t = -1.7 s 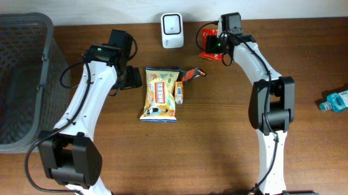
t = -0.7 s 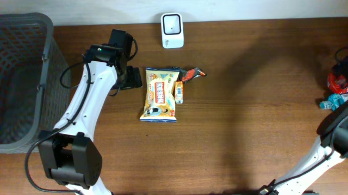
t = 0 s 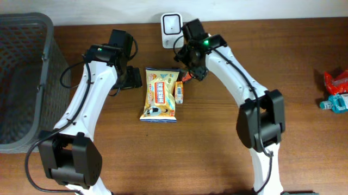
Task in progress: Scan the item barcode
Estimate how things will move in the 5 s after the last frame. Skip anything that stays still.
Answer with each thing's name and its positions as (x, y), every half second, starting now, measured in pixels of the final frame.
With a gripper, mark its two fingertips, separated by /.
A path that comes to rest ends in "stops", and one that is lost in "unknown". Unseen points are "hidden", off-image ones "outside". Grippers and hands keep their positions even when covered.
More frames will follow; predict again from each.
small black and red packet: (191, 75) (194, 78) (197, 81) (200, 83) (189, 41) hidden hidden (343, 91) stops
small orange tissue pack: (179, 92) (180, 94) (180, 95) (181, 96) (181, 96) (181, 96) (181, 96) (181, 96) (181, 96) (181, 96) (196, 95)
robot's right gripper: (181, 61)/(196, 73) (204, 72)/(211, 77) (198, 75)/(209, 79) (205, 77)/(208, 78) (199, 37)/(199, 37) (180, 20)/(181, 20) (203, 23)/(203, 23) outside (281, 65)/(295, 74) (171, 92)/(176, 90) (199, 88)/(214, 86)

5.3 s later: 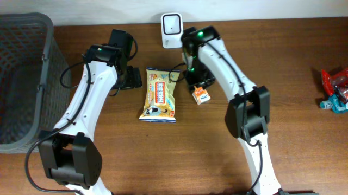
small orange tissue pack: (201, 95) (200, 90) (192, 95) (189, 98) (185, 88) hidden hidden hidden hidden (344, 95) hidden
robot's right gripper: (192, 93)/(203, 89) (198, 91)/(198, 91) (217, 97)/(225, 100) (189, 97)/(197, 97) (186, 84)/(186, 84) (198, 29)/(198, 29) (176, 24)/(176, 23) (297, 33)/(298, 33) (343, 81)/outside (338, 91)/outside (193, 74)/(208, 75)

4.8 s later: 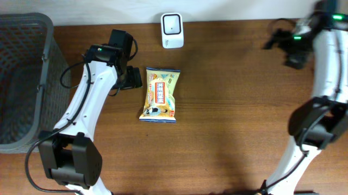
large yellow packet: (160, 95) (160, 95) (159, 96) (167, 94) (180, 92) (177, 94) (182, 99) (186, 95) (186, 95) (182, 85) (186, 72)
robot's left gripper: (106, 89)/(134, 84) (106, 89)/(134, 84) (106, 89)/(134, 84) (106, 89)/(134, 84) (127, 79)/(150, 71) (154, 95)/(154, 95) (174, 93)/(174, 93) (131, 84)/(147, 81) (108, 91)/(132, 81) stops
robot's right gripper: (266, 48)/(286, 62) (162, 72)/(162, 72) (197, 89)/(197, 89) (189, 92)/(189, 92) (225, 70)/(234, 73) (194, 88)/(194, 88) (193, 102)/(193, 102) (194, 82)/(218, 83) (181, 94)/(194, 76) (187, 90)/(187, 90) (212, 72)/(212, 72)

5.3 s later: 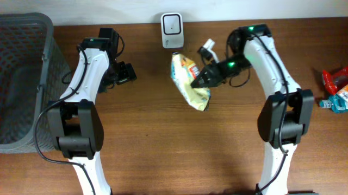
large yellow packet: (190, 82) (181, 89) (171, 41) (165, 20) (185, 29) (241, 57) (297, 86) stops
robot's right gripper: (193, 85)/(193, 85) (185, 92)/(185, 92) (170, 12)/(171, 12) (172, 14)/(172, 14) (167, 15)/(167, 15) (278, 15)/(279, 16) (338, 42)/outside (260, 98)/(291, 105) (249, 120)/(277, 126) (235, 120)/(259, 123) (235, 120)/(260, 114)

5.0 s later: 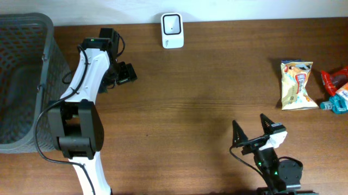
robot's left gripper: (108, 91)/(132, 82) (108, 91)/(132, 82) (108, 91)/(132, 82) (108, 91)/(132, 82) (112, 99)/(140, 100) (85, 122)/(115, 121) stops
robot's right gripper: (235, 120)/(260, 114) (246, 117)/(275, 115) stops

